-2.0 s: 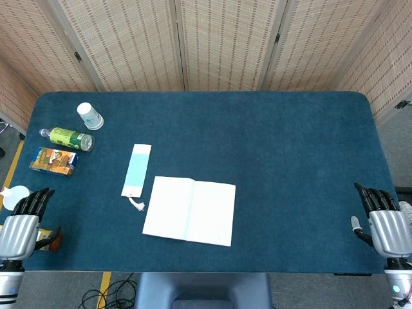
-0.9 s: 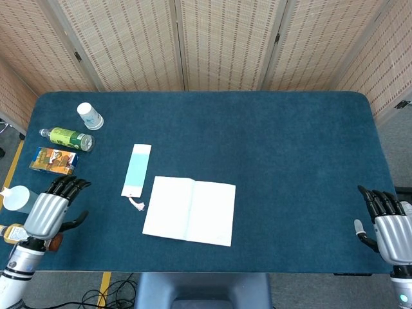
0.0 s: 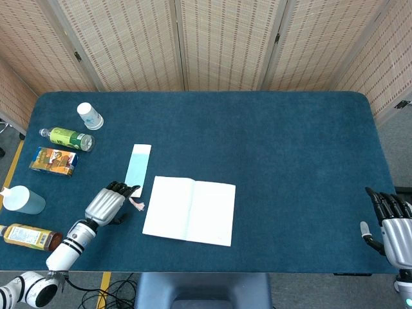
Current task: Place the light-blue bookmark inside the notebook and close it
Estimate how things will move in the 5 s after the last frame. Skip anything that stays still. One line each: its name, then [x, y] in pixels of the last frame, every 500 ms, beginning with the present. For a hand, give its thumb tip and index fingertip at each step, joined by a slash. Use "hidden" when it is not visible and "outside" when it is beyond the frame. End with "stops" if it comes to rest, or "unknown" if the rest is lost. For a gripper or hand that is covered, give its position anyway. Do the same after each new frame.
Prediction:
light-blue bookmark with tassel: [136, 172] [136, 172] [138, 172] [147, 169] [147, 169] [147, 169] [147, 169] [145, 169] [134, 173] [128, 178] [128, 178]
left robot hand: [127, 214]/[140, 187] [120, 207]/[129, 185] [121, 209]/[131, 187] [142, 210]/[153, 190] [151, 192]/[164, 171] [162, 176]/[174, 160] [159, 176]/[169, 160] [151, 173]/[160, 157] [139, 178]/[148, 161] [131, 184]/[141, 167] [130, 189]/[142, 172]
right robot hand: [363, 223]/[366, 187] [361, 221]/[364, 187] [362, 223]/[365, 187] [368, 225]/[372, 190] [371, 227]/[377, 192] [373, 229]/[377, 194] [377, 231]/[383, 195] [380, 232]/[387, 196] [379, 231]/[386, 196] [376, 231]/[382, 195] [373, 231]/[379, 195]

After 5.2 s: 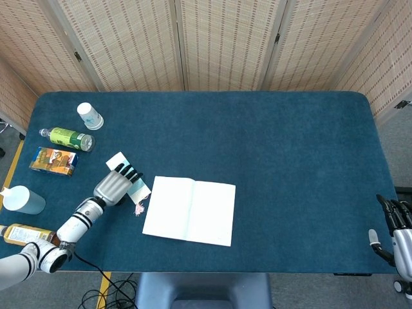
left robot hand: [130, 191]/[142, 174] [136, 193]/[148, 177] [148, 192]/[160, 175] [151, 189]/[164, 169] [139, 187]/[152, 168] [130, 183]/[141, 166] [127, 180]/[136, 164] stops
right robot hand: [371, 230]/[377, 194] [373, 231]/[379, 196] [377, 232]/[383, 196] stops

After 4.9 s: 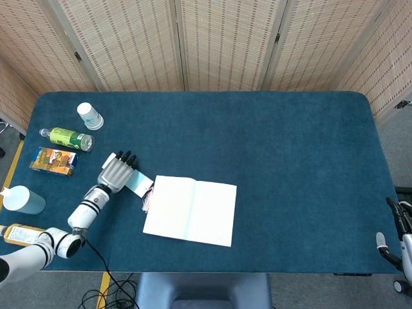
light-blue bookmark with tassel: [129, 176] [134, 177] [151, 191] [167, 227] [187, 230] [200, 220] [205, 215] stops
left robot hand: [129, 179]/[138, 164] [134, 182]/[144, 167] [149, 193]/[162, 182] [165, 230]/[179, 219] [189, 236]/[202, 227] [202, 226]/[215, 219] [207, 221]/[220, 214] [208, 220]/[221, 212] [208, 221]/[224, 210] [189, 208]/[208, 191] [131, 194]/[143, 158]
right robot hand: [379, 233]/[387, 198] [377, 232]/[384, 197] [378, 233]/[385, 198] [379, 233]/[386, 198] [381, 233]/[389, 198] [383, 234]/[391, 198] [385, 235]/[395, 200] [387, 237]/[398, 201] [389, 238]/[399, 203] [380, 238]/[386, 202] [346, 236]/[340, 201]

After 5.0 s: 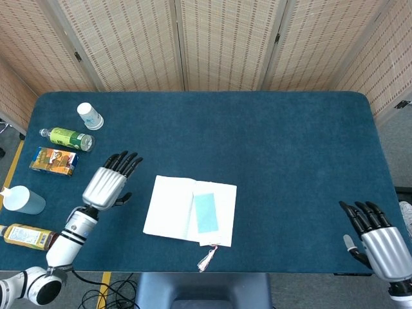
left robot hand: [131, 194]/[143, 158] [86, 198]/[86, 160] [64, 211]/[61, 171] [60, 216]/[56, 176] [58, 219]/[53, 180] [55, 220]/[49, 182] [56, 220]/[50, 182] [58, 222]/[53, 183] [58, 223]/[52, 184] [56, 223]/[50, 185] [55, 224]/[49, 186]
right robot hand: [346, 236]/[340, 201] [314, 233]/[295, 207] [264, 229]/[241, 207] [229, 223]/[204, 203] [215, 217]/[190, 197] [209, 212]/[184, 192] [212, 218]/[184, 195] [227, 235]/[195, 209] [224, 240]/[192, 216] [216, 242]/[184, 218] [216, 242]/[182, 219]

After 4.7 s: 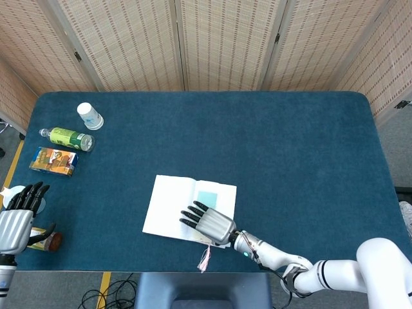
left robot hand: [55, 223]/[50, 185] [54, 224]/[48, 186] [59, 223]/[55, 185] [77, 223]/[79, 187] [116, 231]/[130, 202] [142, 235]/[163, 212] [145, 230]/[166, 210] [149, 233]/[170, 214] [153, 233]/[174, 214] [159, 232]/[180, 213] [167, 232]/[185, 215]
right robot hand: [212, 243]/[180, 220] [218, 241]/[184, 218] [233, 232]/[202, 209] [264, 221]/[238, 194] [314, 220]/[299, 183] [343, 224]/[336, 183] [344, 224]/[338, 183] [346, 225]/[341, 184] [348, 225]/[344, 184] [351, 225]/[347, 184] [354, 225]/[351, 184]

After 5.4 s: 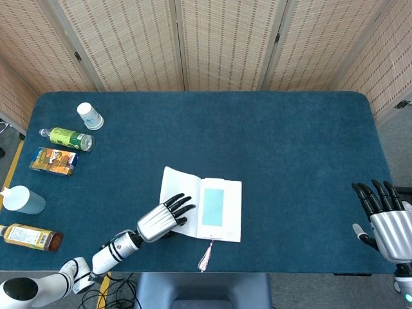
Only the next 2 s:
light-blue bookmark with tassel: [212, 209] [219, 214] stops
notebook with white pages: [200, 206] [205, 216] [214, 212] [223, 212] [226, 213]
left robot hand: [176, 232]/[187, 220] [183, 241]/[197, 234] [195, 242]/[208, 236] [208, 236]/[226, 223] [203, 220]/[222, 203]
right robot hand: [355, 225]/[352, 183] [357, 227]/[355, 186] [360, 230]/[360, 188] [363, 230]/[364, 188] [367, 231]/[370, 188]

